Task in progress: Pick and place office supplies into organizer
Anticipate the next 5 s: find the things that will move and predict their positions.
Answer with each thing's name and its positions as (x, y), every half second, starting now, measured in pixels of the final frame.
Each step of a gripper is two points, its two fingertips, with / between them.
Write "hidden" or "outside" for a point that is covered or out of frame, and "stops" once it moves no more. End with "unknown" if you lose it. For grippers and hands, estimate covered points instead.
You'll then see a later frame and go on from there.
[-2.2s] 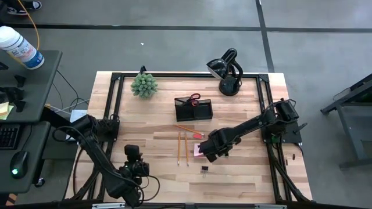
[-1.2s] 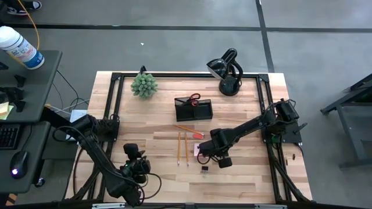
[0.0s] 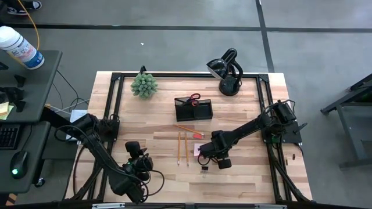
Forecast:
robot's right gripper: (220, 154)/(219, 151) (218, 154)/(218, 153) (218, 155)/(218, 155) (212, 154)/(212, 154) (186, 127)/(186, 127) (184, 112)/(184, 112) (182, 115)/(182, 115) (182, 112)/(182, 112) stops

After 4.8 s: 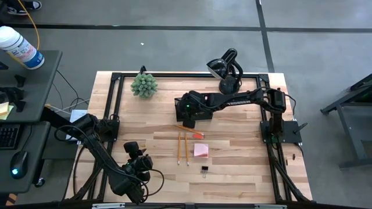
robot's right gripper: (182, 114)/(183, 110) (185, 122)/(185, 118) (196, 146)/(196, 141) (202, 165)/(204, 161) (204, 177)/(208, 174) (208, 172)/(214, 169) (208, 173)/(214, 172) (205, 171)/(211, 169) stops

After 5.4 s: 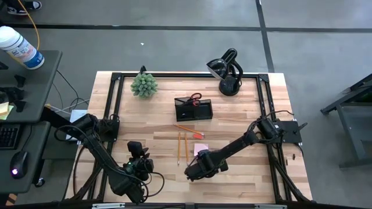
robot's right gripper: (205, 173)/(209, 172) (207, 172)/(207, 172) (206, 169)/(206, 169) (197, 151)/(198, 151) (191, 119)/(191, 119) (190, 117)/(190, 117) (184, 116)/(184, 116) (185, 112)/(185, 112) (183, 114)/(183, 114) (183, 114)/(183, 112) (184, 113)/(184, 110)

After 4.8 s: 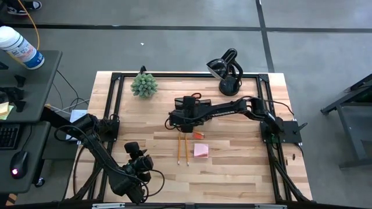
robot's left gripper: (146, 150)/(148, 154) (146, 150)/(148, 154) (145, 151)/(146, 155) (144, 152)/(145, 156) (145, 155)/(146, 159) (146, 157)/(146, 162) (149, 168)/(150, 173) (153, 179)/(154, 184) stops
robot's right gripper: (185, 113)/(185, 110) (179, 120)/(179, 116) (190, 140)/(190, 137) (199, 146)/(200, 143) (197, 143)/(198, 140) (198, 140)/(199, 137) (194, 135)/(195, 131) (194, 136)/(195, 129) (194, 138)/(195, 132) stops

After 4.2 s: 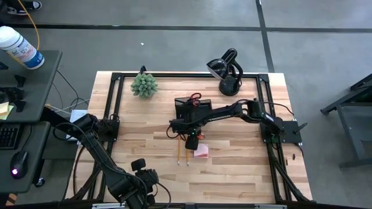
pink eraser: (198, 136) (198, 136) (198, 136) (198, 136) hidden hidden hidden hidden hidden hidden (185, 118)
robot's left gripper: (152, 177)/(153, 183) (152, 177)/(153, 183) (152, 176)/(153, 182) (151, 175)/(152, 181) (150, 176)/(152, 181) (150, 176)/(151, 182) (149, 177)/(150, 183) (149, 177)/(150, 183) (149, 177)/(150, 182) (148, 179)/(149, 184) (141, 180)/(142, 186)
robot's right gripper: (194, 139)/(195, 133) (196, 139)/(197, 133) (195, 137)/(196, 134) (195, 137)/(195, 134) (187, 129)/(187, 126) (182, 118)/(182, 115) (183, 115)/(183, 112) (184, 115)/(183, 110) (187, 116)/(186, 110) (190, 124)/(188, 118) (201, 135)/(200, 129)

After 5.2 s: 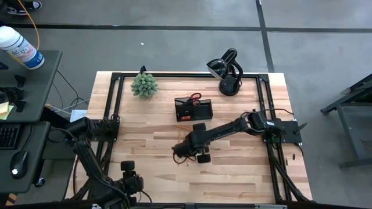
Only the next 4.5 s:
robot's left gripper: (139, 176)/(140, 181) (144, 170)/(145, 175) (145, 168)/(145, 172) (145, 167)/(145, 172) (145, 167)/(145, 172) (145, 166)/(146, 171) (145, 166)/(146, 171) stops
robot's right gripper: (205, 144)/(204, 138) (203, 156)/(202, 150) (202, 161)/(202, 156) (200, 158)/(199, 153) (202, 159)/(201, 154) (202, 159)/(201, 155) (202, 160)/(202, 159) (206, 148)/(206, 148) (209, 125)/(209, 125) (208, 115)/(208, 115)

